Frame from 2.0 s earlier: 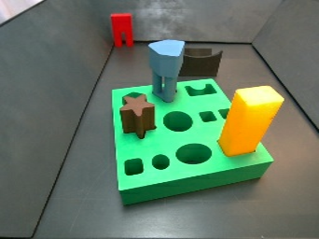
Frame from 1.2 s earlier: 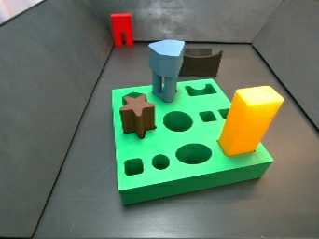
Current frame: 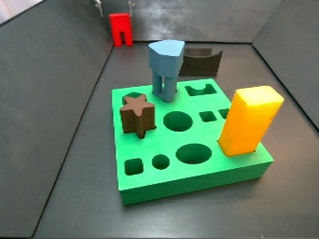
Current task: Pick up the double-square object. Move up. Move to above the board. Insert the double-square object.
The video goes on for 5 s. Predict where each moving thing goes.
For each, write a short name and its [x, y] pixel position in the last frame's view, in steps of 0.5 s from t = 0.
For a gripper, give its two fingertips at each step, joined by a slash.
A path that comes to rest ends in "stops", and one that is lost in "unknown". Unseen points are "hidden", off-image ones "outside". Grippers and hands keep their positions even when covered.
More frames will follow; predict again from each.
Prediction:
red double-square object: [121, 29] [121, 29] [121, 29] [121, 28] [121, 24] [121, 16] [117, 9] [111, 2] [108, 0] hidden hidden
gripper: [130, 15]/[105, 16] [134, 20]/[110, 21] [128, 22]/[117, 22] [127, 21]/[116, 21] [128, 17]/[117, 18] [127, 7]/[115, 7] outside outside outside outside outside

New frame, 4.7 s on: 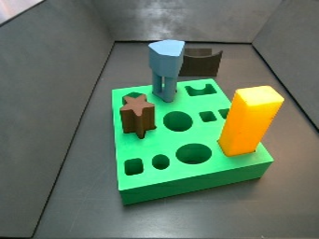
red double-square object: hidden hidden hidden hidden hidden [168, 1] [192, 19] [213, 40] [229, 67] [222, 83] [222, 89]
gripper: outside outside outside outside outside outside outside [230, 24]/[203, 25] [243, 51]/[220, 54] [233, 76]/[211, 79] [235, 75]/[214, 79]

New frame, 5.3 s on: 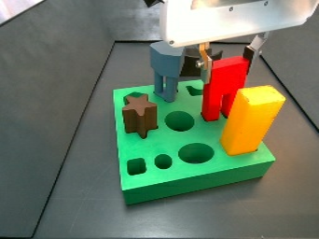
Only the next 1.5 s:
red double-square object: [225, 88] [214, 103] [213, 108] [215, 112]
green board with shaped holes: [188, 139] [178, 144] [175, 148] [176, 149]
brown star peg: [140, 115] [130, 119] [126, 121] [126, 123]
blue three-prong peg: [167, 69] [158, 72] [158, 74] [157, 75]
yellow rectangular block: [252, 120] [242, 125] [240, 131] [241, 132]
gripper: [237, 75]/[216, 79] [225, 97]/[204, 101] [225, 101]/[203, 106] [227, 105]/[205, 110]

